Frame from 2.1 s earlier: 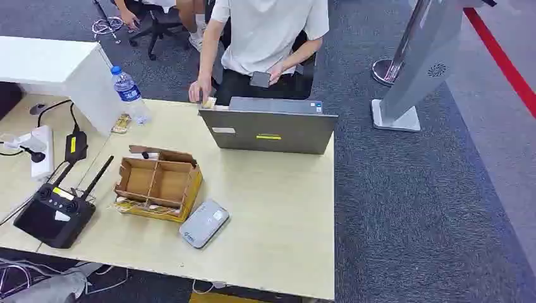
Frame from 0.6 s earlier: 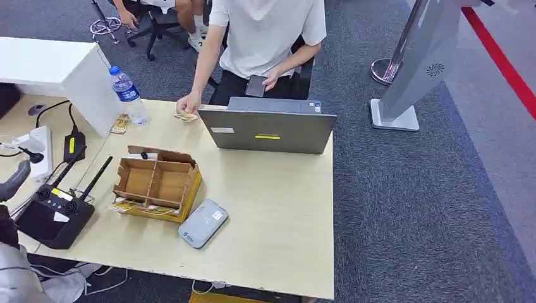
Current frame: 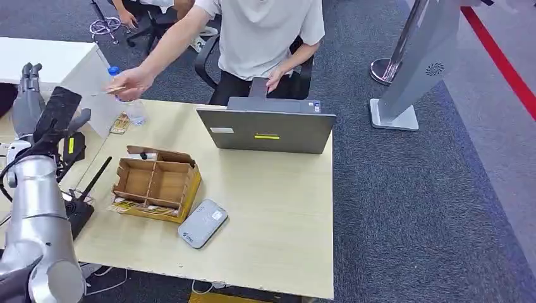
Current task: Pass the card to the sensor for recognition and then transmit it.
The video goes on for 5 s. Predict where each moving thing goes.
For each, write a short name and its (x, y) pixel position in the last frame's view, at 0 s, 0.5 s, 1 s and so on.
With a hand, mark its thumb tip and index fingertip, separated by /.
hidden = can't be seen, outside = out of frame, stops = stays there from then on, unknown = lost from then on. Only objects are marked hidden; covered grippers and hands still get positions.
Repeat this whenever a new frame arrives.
yellow card: (115, 90) (106, 62) hidden hidden (178, 101) (191, 182) (198, 193) (198, 203) (198, 213) (200, 198) (204, 166)
robot hand: (87, 112)/(39, 65) (114, 57)/(100, 23) (152, 13)/(148, 0) (169, 18)/(173, 16) (175, 109)/(181, 97) (186, 191)/(191, 182) (198, 201)/(208, 192) (198, 210)/(207, 200) (198, 219)/(206, 209) (199, 204)/(208, 193) (181, 108)/(187, 96)
human hand on the left: (109, 87)/(111, 93) (106, 58)/(107, 64) (155, 33)/(151, 42) (195, 116)/(188, 120) (197, 117)/(192, 122) (198, 117)/(193, 122) (198, 117)/(193, 123) (198, 117)/(193, 123) (198, 118)/(193, 124) (182, 117)/(182, 126) (150, 98)/(159, 112)

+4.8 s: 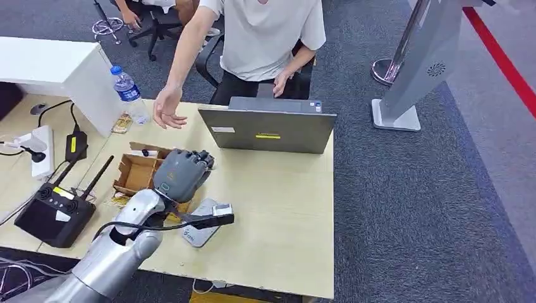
yellow card: (204, 166) hidden hidden (142, 85) (183, 113) (190, 120) (193, 117) stops
robot hand: (202, 172)/(211, 160) (149, 13)/(150, 0) (142, 28)/(141, 0) (141, 35)/(138, 0) (165, 59)/(168, 0) (157, 157)/(171, 117) (139, 259)/(166, 222) (137, 264)/(164, 228) (134, 227)/(141, 196) (139, 209)/(143, 177) (145, 210)/(152, 177)
human hand on the left: (157, 116)/(164, 128) (139, 72)/(152, 89) (140, 62)/(144, 78) (138, 83)/(141, 91) (186, 112)/(180, 122) (189, 116)/(183, 123) (186, 116)/(178, 121) (195, 116)/(190, 122) stops

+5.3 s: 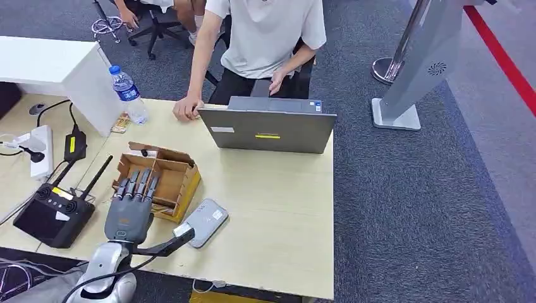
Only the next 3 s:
yellow card: (156, 206) (157, 207) (162, 201) (163, 175) (157, 119) (158, 92) (171, 110)
robot hand: (149, 210)/(157, 177) (148, 209)/(154, 198) (149, 207)/(155, 197) (149, 183)/(154, 172) (148, 125)/(149, 113) (132, 102)/(121, 79) (93, 131)/(58, 82)
human hand on the left: (196, 114)/(193, 120) (196, 114)/(193, 120) (196, 114)/(192, 120) (185, 105)/(183, 113) (156, 84)/(160, 98) (149, 80)/(151, 95) (174, 101)/(164, 111)

